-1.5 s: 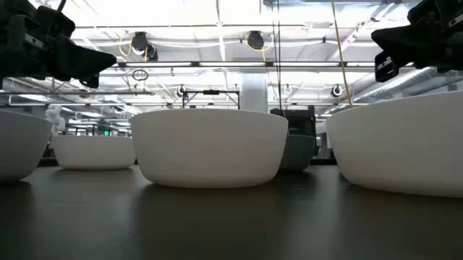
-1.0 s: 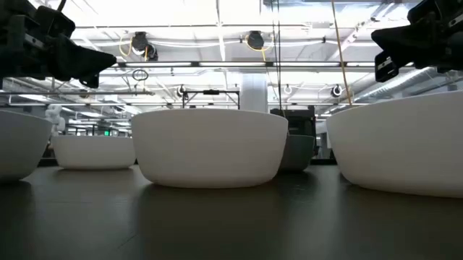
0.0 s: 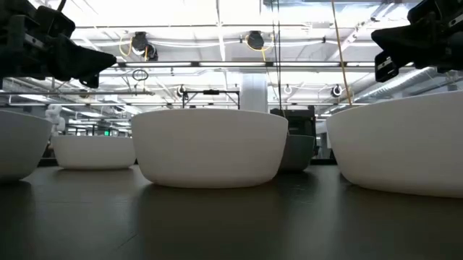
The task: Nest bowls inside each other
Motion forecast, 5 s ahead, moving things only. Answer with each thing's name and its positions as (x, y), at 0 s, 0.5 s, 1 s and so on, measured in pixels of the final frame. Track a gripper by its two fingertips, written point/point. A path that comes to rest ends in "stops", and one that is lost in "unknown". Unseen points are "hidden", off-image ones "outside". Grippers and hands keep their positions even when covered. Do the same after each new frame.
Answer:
left gripper: (116, 58)/(115, 62) (116, 58)/(115, 62) (116, 58)/(115, 62) (116, 57)/(115, 60) (115, 47)/(115, 51) (112, 25)/(113, 30) (109, 11)/(111, 16) (114, 23)/(115, 27) (114, 36)/(114, 40) stops
right gripper: (372, 34)/(372, 37) (372, 34)/(372, 37) (372, 34)/(372, 37) (372, 34)/(372, 37) (372, 32)/(372, 36) (376, 20)/(376, 24) (384, 5)/(384, 8) (356, 32)/(353, 39) (353, 63)/(353, 70) (360, 84)/(363, 89) (378, 104)/(382, 106)

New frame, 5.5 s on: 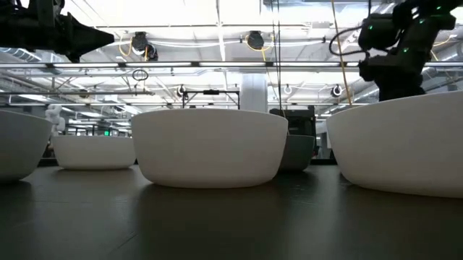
black bowl: hidden hidden hidden hidden hidden hidden hidden (369, 152) (363, 141) (356, 98) (350, 55)
right gripper: (396, 124)/(400, 123) (386, 134)/(391, 131) (381, 139)/(386, 136) (381, 139)/(386, 136) (381, 142)/(386, 139) (380, 146)/(385, 143) (377, 147)/(381, 145) (374, 148)/(377, 147) (368, 138)/(370, 136) (364, 101)/(366, 102) (360, 65)/(362, 67)

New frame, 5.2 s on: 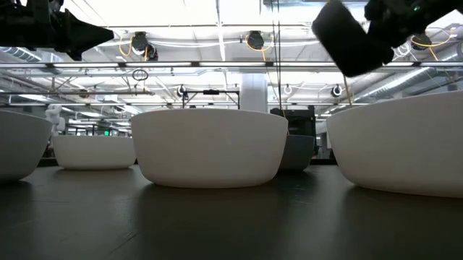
black bowl: (347, 38) (356, 37) (347, 46) (332, 56) (311, 61) (288, 62) (282, 68) (275, 85) (276, 105) (282, 124) (288, 131)
dark grey bowl: (275, 153) (275, 153) (275, 153) (275, 153) (275, 153) (275, 153) (275, 153) (275, 153) (275, 153) (284, 153) (290, 145)
right gripper: (358, 51)/(360, 53) (366, 49)/(368, 51) (355, 62)/(357, 65) (339, 76)/(340, 78) (319, 78)/(321, 80) (296, 75)/(298, 77) (286, 77)/(288, 79) (278, 91)/(280, 92) (279, 109)/(282, 110) (287, 126)/(289, 126) (296, 132)/(298, 132)

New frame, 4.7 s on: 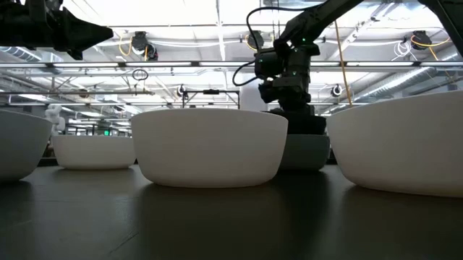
black bowl: (286, 131) (287, 130) (278, 127) (276, 133) (276, 135) (277, 135) (279, 135) (281, 139) (283, 143) stops
dark grey bowl: (290, 152) (288, 141) (279, 136) (275, 148) (275, 153) (276, 153) (279, 148) (281, 147) (282, 152) stops
right gripper: (293, 132)/(295, 132) (294, 131)/(296, 131) (285, 128)/(287, 128) (286, 130)/(289, 130) (288, 132)/(290, 132) (288, 132)/(291, 132) (288, 134)/(290, 133) (285, 135)/(290, 134) (279, 129)/(289, 127) (263, 90)/(269, 95) (279, 56)/(278, 70)

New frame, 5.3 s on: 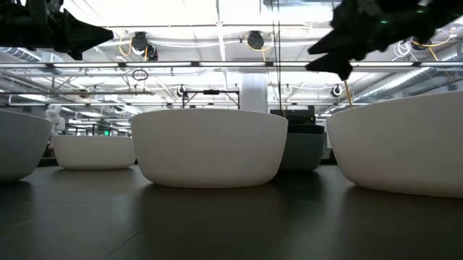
left gripper: (112, 32)/(112, 37) (113, 34)/(113, 38) (113, 36)/(113, 40) (127, 58)/(124, 61) (122, 86)/(114, 89) (113, 113)/(105, 113) (108, 129)/(103, 128) (106, 135)/(102, 133) (103, 142)/(100, 139) (103, 147)/(101, 144) (101, 149)/(99, 146)
right gripper: (308, 51)/(305, 68) (326, 47)/(319, 65) (343, 44)/(334, 62) (347, 49)/(337, 66) (349, 52)/(338, 69) (351, 54)/(340, 72) stops

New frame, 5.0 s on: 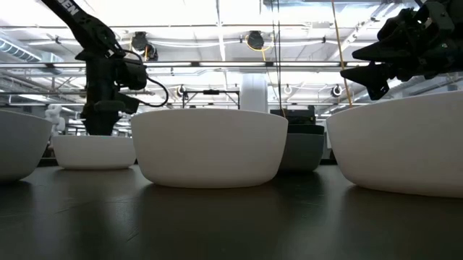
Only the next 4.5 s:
white bowl: (95, 152) (95, 152) (113, 146) (131, 109) (133, 70) (139, 52) (156, 37) (186, 40) (219, 48) (250, 58)
left gripper: (101, 149)/(99, 146) (101, 148)/(100, 147) (113, 141)/(112, 139) (123, 107)/(122, 106) (118, 74)/(116, 73) (121, 61)/(120, 61) (136, 53)/(134, 55) (165, 54)/(164, 56) (198, 58)/(197, 59) (229, 64)/(228, 66)
right gripper: (352, 54)/(340, 73) (352, 54)/(340, 73) (352, 54)/(340, 73) (352, 54)/(340, 73) (352, 53)/(340, 72) (352, 52)/(340, 71) (352, 50)/(339, 70) (353, 43)/(340, 63) (355, 35)/(342, 54) (359, 25)/(344, 46)

